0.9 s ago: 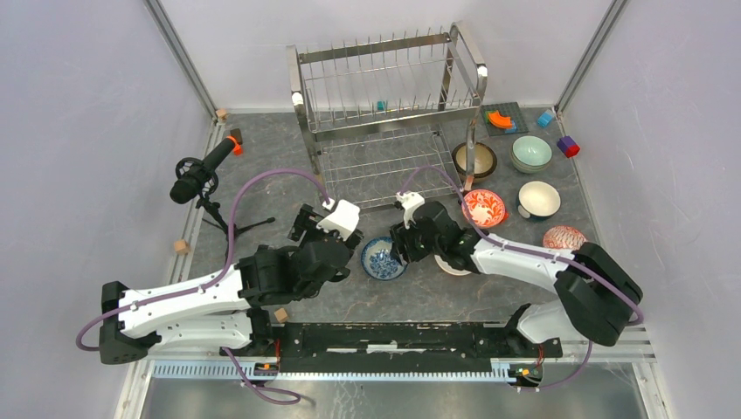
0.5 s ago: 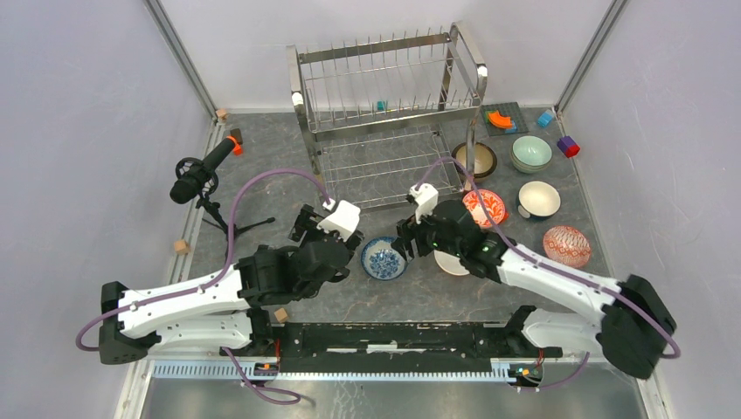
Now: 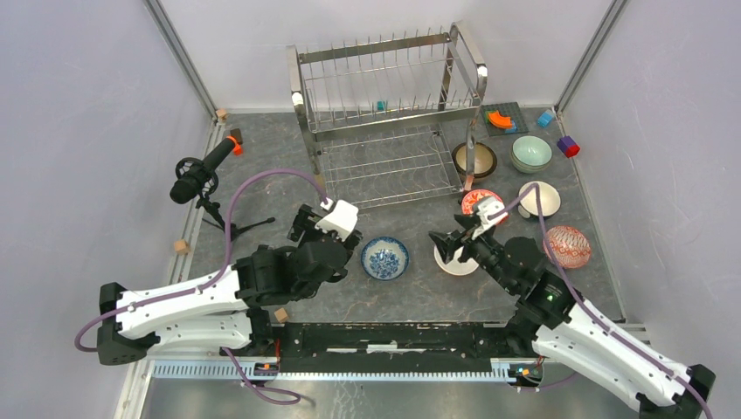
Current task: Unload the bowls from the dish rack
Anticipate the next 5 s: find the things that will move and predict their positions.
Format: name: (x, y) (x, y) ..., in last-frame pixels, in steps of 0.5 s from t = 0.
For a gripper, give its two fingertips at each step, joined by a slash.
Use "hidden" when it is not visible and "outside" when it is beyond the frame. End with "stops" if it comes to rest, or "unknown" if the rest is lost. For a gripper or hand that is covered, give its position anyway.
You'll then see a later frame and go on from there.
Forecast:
metal dish rack: (386, 120) (386, 120) (385, 120) (380, 118) (373, 119) (367, 120) stops
robot's left gripper: (312, 217)/(344, 232) (290, 206)/(322, 210) (297, 198)/(327, 198) (293, 190)/(316, 188) (285, 188)/(304, 184) (279, 188)/(297, 183) (267, 186)/(297, 178) (303, 219)/(334, 220) (313, 223)/(343, 228) stops
robot's right gripper: (430, 230)/(452, 215) (441, 221)/(467, 212) (437, 227)/(463, 216) (439, 227)/(464, 216) (442, 229)/(467, 219) (443, 231)/(468, 220) (443, 229)/(469, 217) (421, 254)/(438, 239) (400, 263)/(416, 251) (396, 263)/(409, 256) (404, 256)/(407, 255)

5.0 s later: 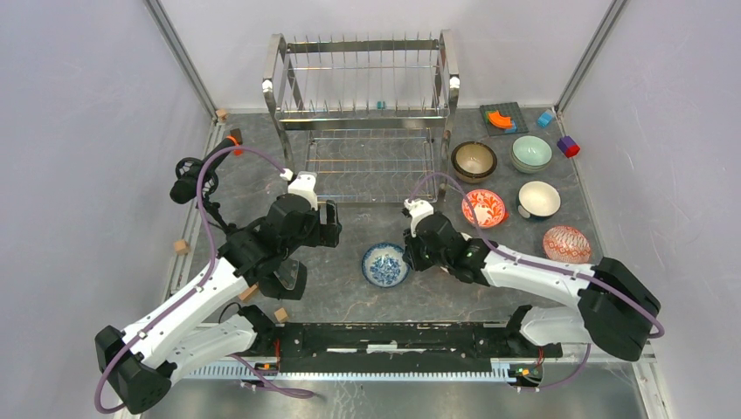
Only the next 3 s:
blue and white patterned bowl: (386, 265) (386, 265) (388, 266) (395, 260) (403, 253) stops
robot's right gripper: (405, 256)/(407, 254) (405, 253)/(418, 247) (406, 259)/(410, 256) (414, 248)/(415, 248) (423, 241)/(423, 241) (415, 244)/(434, 236) (435, 230)/(461, 217)

